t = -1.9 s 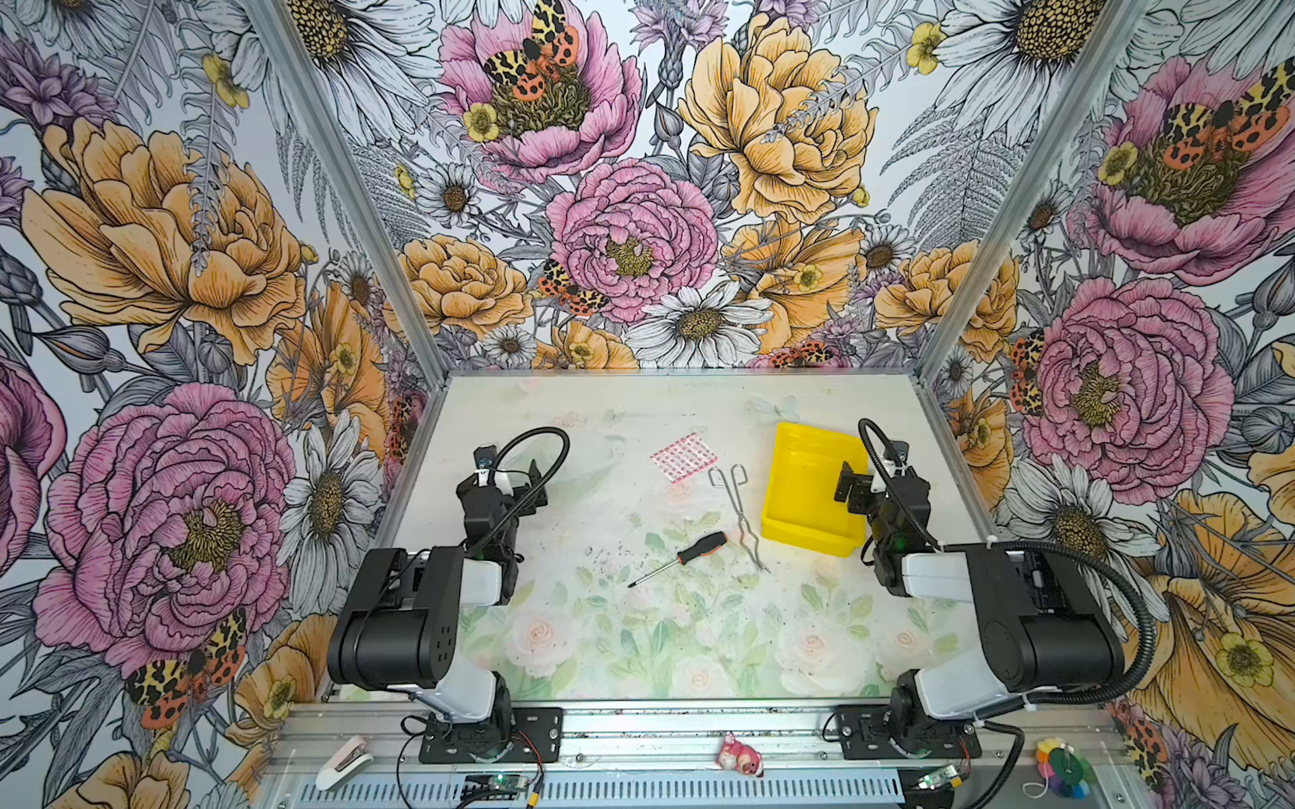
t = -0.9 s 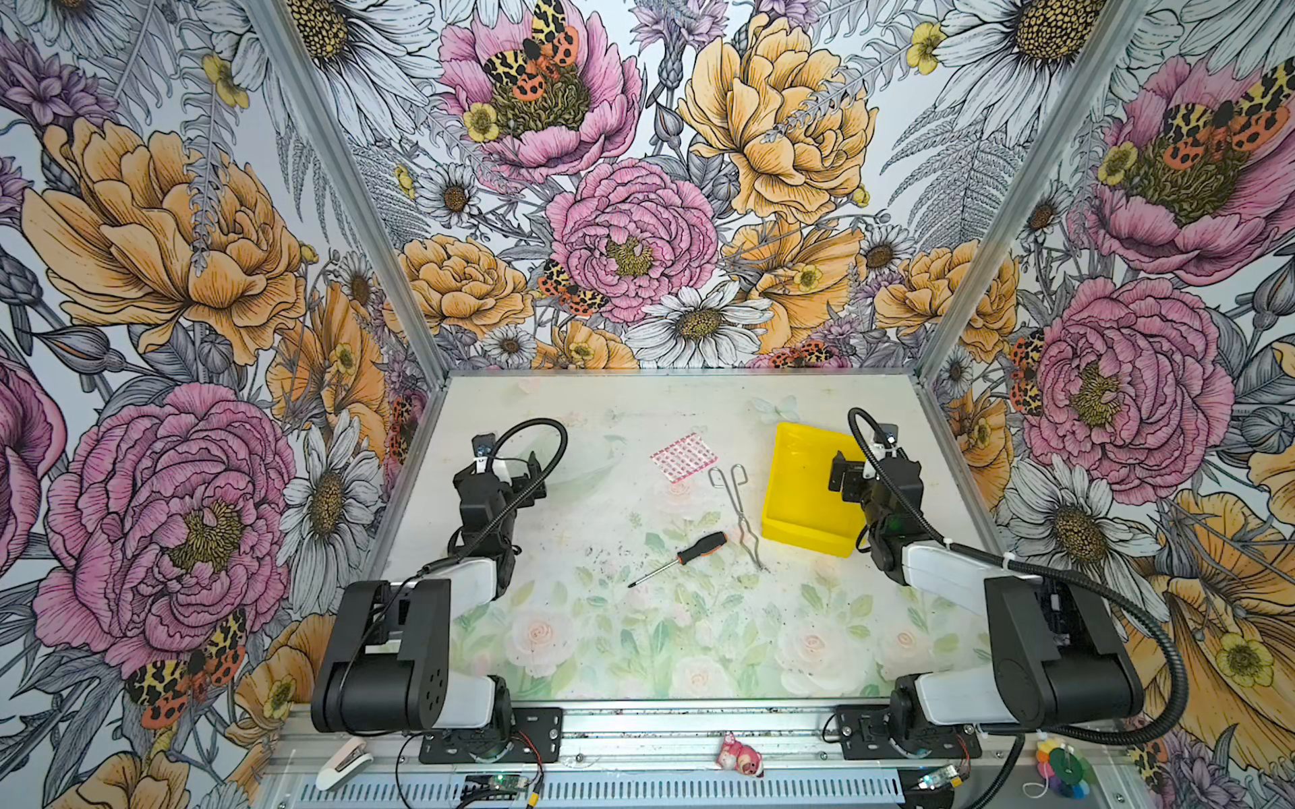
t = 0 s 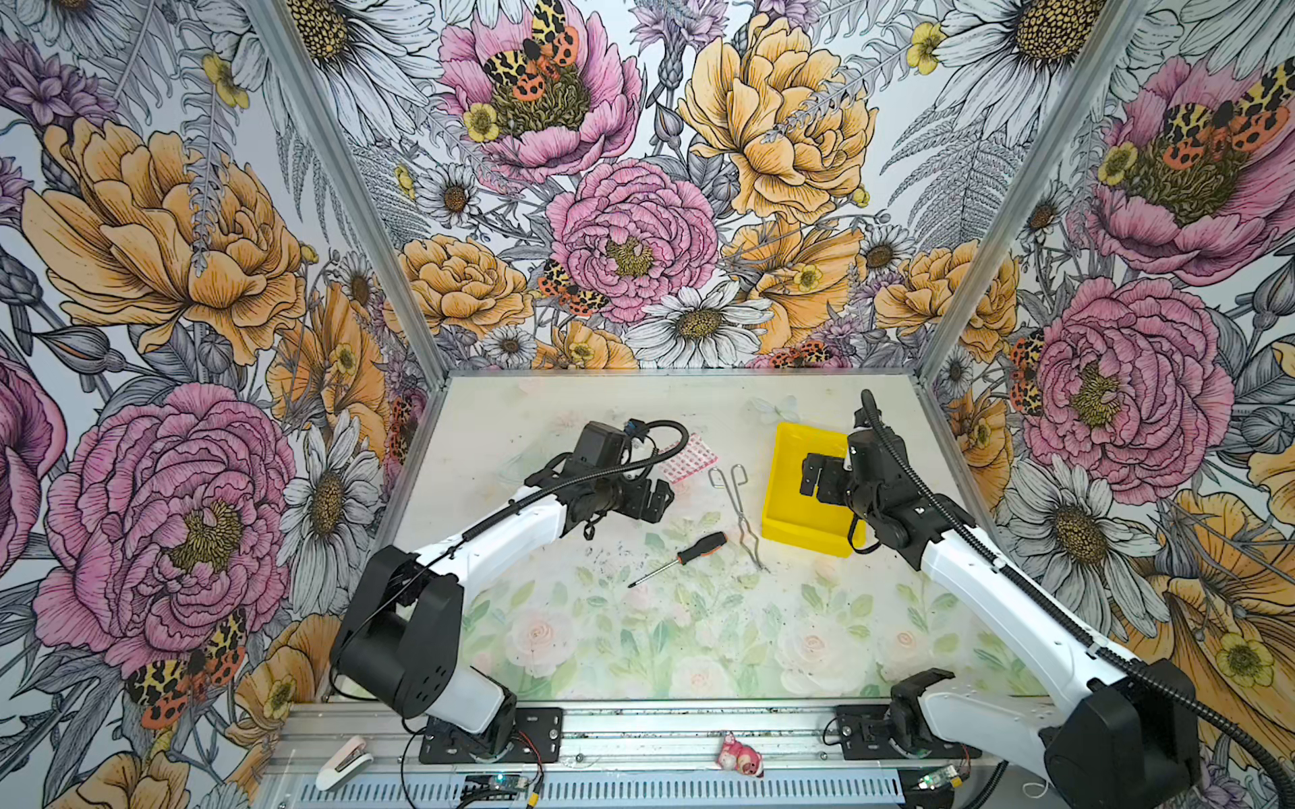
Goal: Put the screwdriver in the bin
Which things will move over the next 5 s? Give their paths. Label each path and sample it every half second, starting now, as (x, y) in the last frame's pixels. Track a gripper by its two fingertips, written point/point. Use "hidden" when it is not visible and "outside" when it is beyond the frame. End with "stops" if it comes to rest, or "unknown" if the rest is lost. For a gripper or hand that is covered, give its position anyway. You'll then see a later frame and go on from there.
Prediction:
black-handled screwdriver: (682, 556) (685, 570) (679, 571) (673, 534) (688, 490) (710, 487) (722, 486) (728, 484) (728, 483) (761, 481) (791, 470)
left gripper: (652, 479)/(670, 500) (690, 529)/(713, 548) (688, 544)/(705, 554) (675, 500)/(690, 506) (686, 448)/(698, 454) (708, 442)/(719, 448) (718, 439)/(728, 445) (722, 436)/(732, 442) (726, 416)/(740, 438) (721, 414)/(741, 448) (708, 423)/(723, 457)
right gripper: (803, 485)/(813, 457) (809, 495)/(816, 467) (817, 501)/(823, 472) (804, 492)/(809, 475) (762, 471)/(765, 461) (729, 474)/(732, 462) (717, 472)/(721, 461) (712, 467)/(716, 458) (712, 465)/(714, 457) (747, 464)/(751, 457) (781, 457)/(790, 452)

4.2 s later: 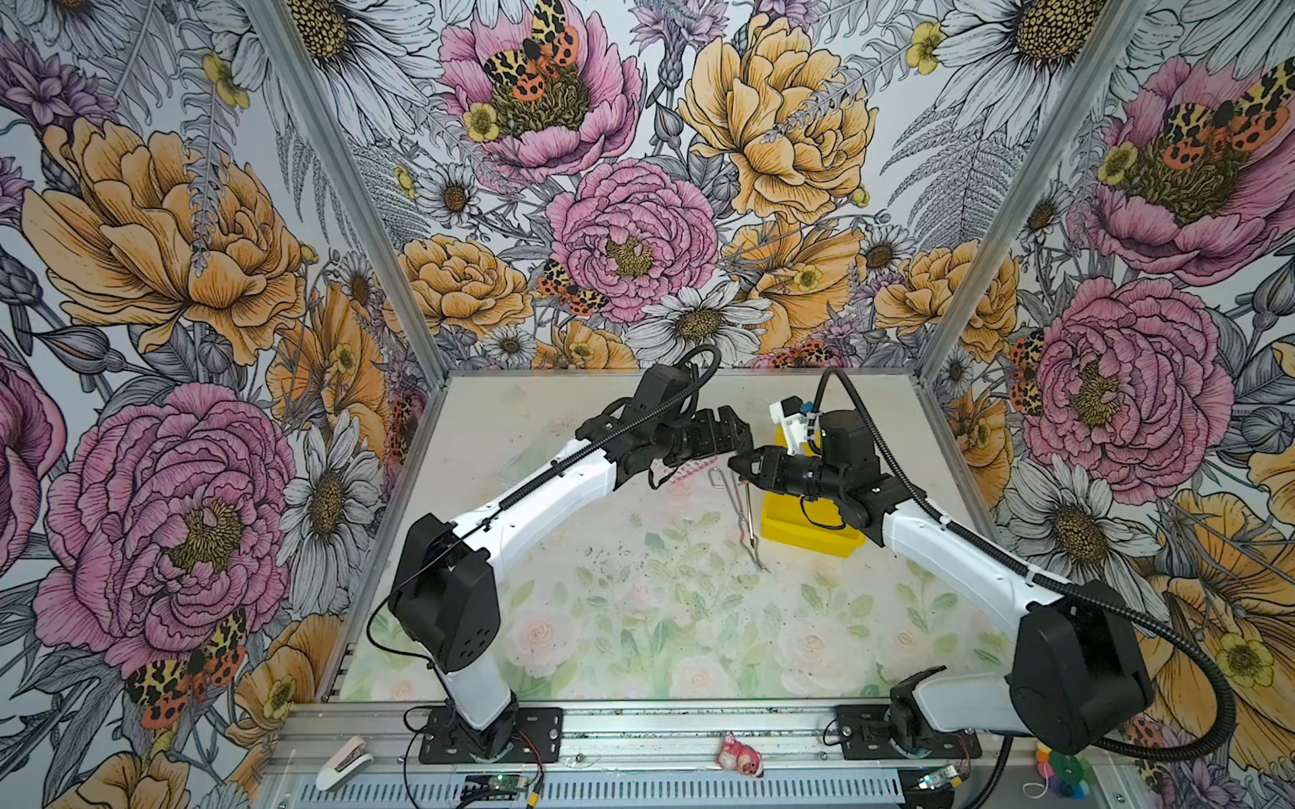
black-handled screwdriver: (745, 487) (775, 476) (805, 465) (801, 466) (792, 478) stops
left gripper: (728, 409)/(751, 443) (715, 418)/(733, 452) (702, 428)/(715, 462) (698, 430)/(711, 465) (695, 437)/(705, 470) (691, 437)/(701, 471) (681, 436)/(689, 471) (614, 450)/(632, 483) (533, 470)/(564, 496) (502, 484)/(541, 498) (492, 485)/(533, 490)
right gripper: (728, 467)/(731, 459) (763, 461)/(769, 454) (797, 454)/(808, 450) (793, 456)/(805, 452) (783, 469)/(795, 465) (780, 474)/(794, 462) (781, 462)/(795, 438) (815, 462)/(829, 433) (853, 487)/(872, 456) (850, 505)/(878, 485) (845, 478)/(884, 477)

